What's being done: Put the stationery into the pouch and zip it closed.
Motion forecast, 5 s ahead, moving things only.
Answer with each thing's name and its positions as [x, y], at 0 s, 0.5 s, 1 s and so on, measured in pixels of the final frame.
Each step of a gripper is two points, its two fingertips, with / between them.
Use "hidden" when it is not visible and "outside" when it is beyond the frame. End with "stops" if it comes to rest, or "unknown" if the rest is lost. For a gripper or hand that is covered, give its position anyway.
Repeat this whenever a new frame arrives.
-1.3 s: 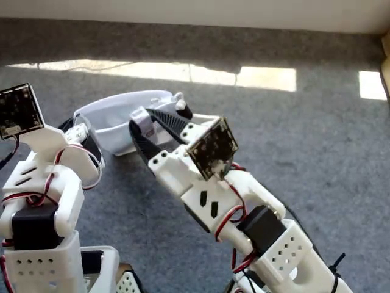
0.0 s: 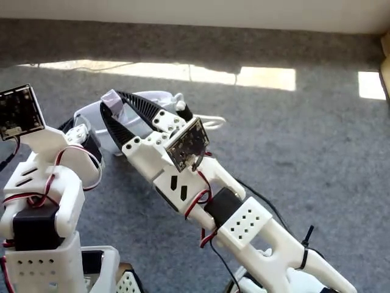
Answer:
right gripper: [101, 102]/[116, 91] [129, 106]/[147, 91] [156, 109]/[177, 91] [177, 113]/[202, 92] [174, 119]/[201, 96] [172, 122]/[200, 99] [172, 120]/[197, 96] [172, 116]/[193, 93] [172, 112]/[186, 96] [174, 112]/[185, 103] [175, 116]/[185, 109]

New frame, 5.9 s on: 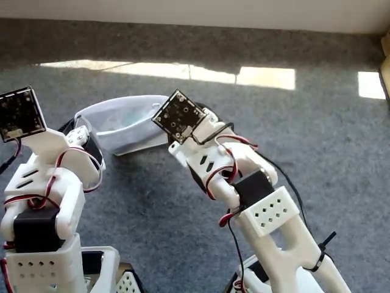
translucent white zipper pouch: [129, 125] [129, 126] [130, 129] [135, 128] [150, 129] [176, 126] [194, 120] [216, 141] [222, 143] stops
left gripper: [76, 118]/[80, 115] [77, 118]/[81, 115] [77, 118]/[82, 116] [75, 115]/[96, 109] [97, 110]/[127, 105] [148, 110]/[178, 112] [183, 122]/[211, 132] [200, 132]/[226, 150] [198, 140]/[227, 165] [168, 143]/[204, 168] [146, 145]/[184, 169]
right gripper: [176, 109]/[186, 102] [179, 112]/[188, 105] [179, 130]/[188, 123] [180, 146]/[189, 139] [186, 164]/[196, 156] [192, 178]/[204, 168] [191, 179]/[205, 167] [191, 181]/[204, 169] [192, 180]/[205, 168] [192, 178]/[206, 166] [193, 176]/[207, 164]

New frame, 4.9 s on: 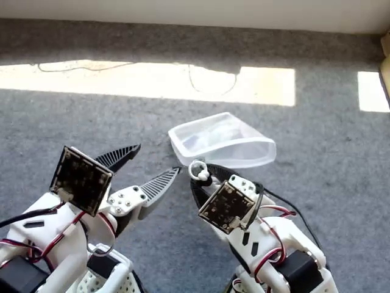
translucent white zipper pouch: [221, 142] [224, 139] [225, 138] [226, 137] [226, 137] [226, 137] [225, 136] [223, 133] stops
left gripper: [141, 145]/[181, 167] [165, 148]/[194, 176] [182, 147]/[203, 178] [185, 140]/[206, 171] [182, 134]/[205, 162] [189, 136]/[207, 165] [199, 142]/[207, 168] [202, 146]/[205, 161] [204, 148]/[204, 161] [204, 151]/[205, 162] [205, 152]/[207, 162]
right gripper: [192, 176]/[206, 164] [199, 173]/[213, 162] [204, 171]/[218, 160] [205, 170]/[219, 159] [204, 170]/[219, 159] [204, 170]/[219, 159] [205, 170]/[220, 159] [206, 170]/[221, 159] [206, 170]/[221, 159] [213, 167]/[228, 156] [228, 157]/[244, 148]

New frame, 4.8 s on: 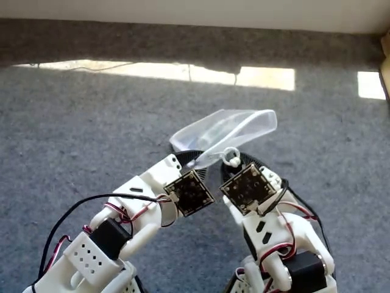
translucent white zipper pouch: [222, 136] [222, 135] [222, 135] [223, 136] [221, 142] [215, 142] [201, 131] [186, 118] [180, 121] [186, 138] [191, 145]
left gripper: [205, 152]/[207, 162] [206, 151]/[207, 161] [208, 151]/[209, 161] [206, 150]/[209, 159] [197, 155]/[200, 164] [190, 153]/[194, 162] [177, 143]/[181, 151] [162, 131]/[168, 139] [170, 136]/[175, 146] [178, 150]/[188, 175] [169, 153]/[195, 178]
right gripper: [223, 162]/[239, 153] [236, 150]/[251, 141] [253, 140]/[269, 132] [274, 131]/[291, 125] [288, 124]/[309, 119] [289, 122]/[310, 117] [273, 122]/[293, 117] [253, 123]/[272, 118] [254, 135]/[287, 126] [255, 138]/[289, 128] [255, 137]/[290, 127]

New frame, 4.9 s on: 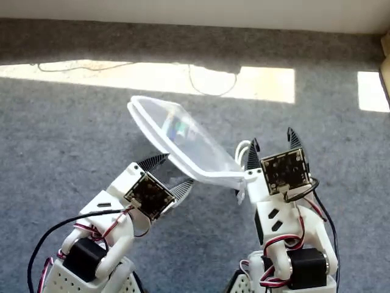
translucent white zipper pouch: [186, 144] [213, 150] [219, 151] [224, 152] [228, 153] stops
left gripper: [169, 154]/[194, 179] [165, 151]/[196, 173] [157, 142]/[177, 157] [149, 133]/[159, 140] [139, 125]/[142, 126] [110, 135]/[113, 135] [111, 155]/[114, 155] [112, 165]/[116, 165] [114, 172]/[118, 172] [116, 182]/[119, 182] [116, 182]/[119, 182]
right gripper: [255, 138]/[289, 128] [255, 135]/[291, 125] [256, 135]/[280, 128] [256, 135]/[270, 132] [255, 142]/[260, 141] [255, 159]/[260, 159] [251, 180]/[256, 179] [251, 185]/[256, 184] stops

